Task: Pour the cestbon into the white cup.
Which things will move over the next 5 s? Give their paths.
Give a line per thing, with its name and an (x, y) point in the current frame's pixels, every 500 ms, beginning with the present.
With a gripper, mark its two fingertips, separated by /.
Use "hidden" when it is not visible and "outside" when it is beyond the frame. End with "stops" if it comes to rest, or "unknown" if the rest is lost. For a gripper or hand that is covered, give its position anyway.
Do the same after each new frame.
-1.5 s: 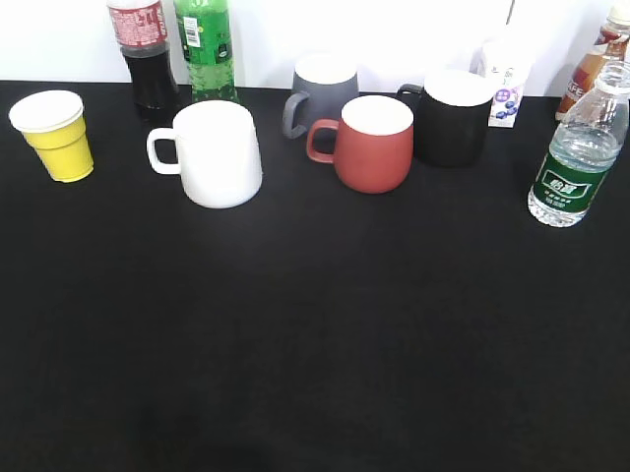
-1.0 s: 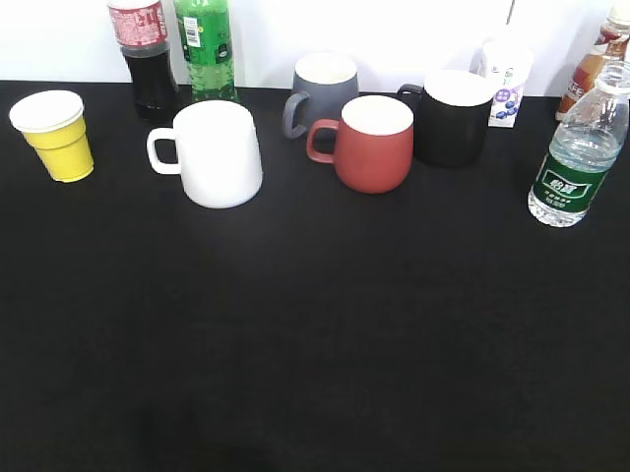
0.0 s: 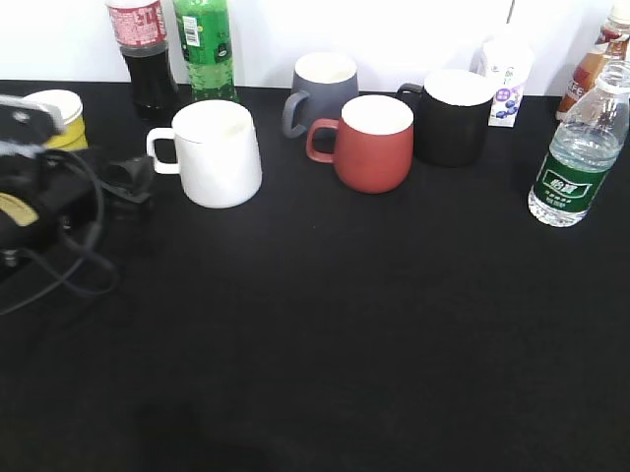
white mug: (211, 153) (207, 122) (204, 90) (214, 91) (219, 112) (219, 112) (219, 112) (302, 137) (400, 166) (436, 163) (434, 152)
clear water bottle with green label: (581, 148) (581, 148) (581, 148) (581, 148) (581, 148) (582, 146) (583, 141) hidden hidden (556, 0) (556, 0)
robot's left gripper: (98, 160)/(143, 165) (126, 155)/(166, 158) (170, 103)/(175, 104) (163, 52)/(170, 54) (169, 66)/(176, 68) (169, 66)/(176, 68) (169, 66)/(176, 68) (224, 99)/(230, 103) (387, 137)/(393, 142) (382, 91)/(388, 94) (381, 87)/(387, 91)
robot's right gripper: outside outside outside outside outside (556, 198)/(617, 200) (538, 157)/(579, 155) (529, 69)/(574, 42) outside outside outside

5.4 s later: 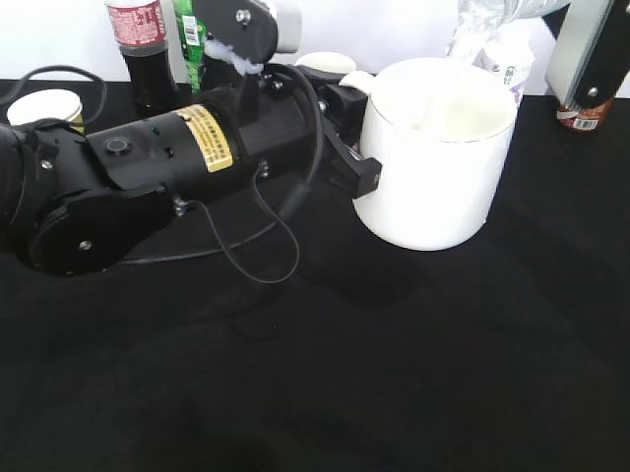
white mug: (433, 153) (431, 159) (423, 140) (222, 56) (222, 127) (226, 137) stops
clear water bottle with green label: (556, 0) (556, 0) hidden (589, 11) (586, 32) (558, 64) (552, 91) (559, 114) (562, 123) stops
robot's left gripper: (381, 90)/(387, 93) (380, 94)/(386, 98) (372, 79)/(378, 82) outside (184, 113)/(189, 113) (148, 142)/(173, 146) (106, 100)/(135, 106) (104, 107)/(133, 114) outside/(35, 134) outside outside
robot's right gripper: outside outside outside outside (541, 17)/outside (537, 30)/(588, 17) (527, 135)/(571, 135) (532, 172)/(588, 177) (585, 130)/outside outside outside

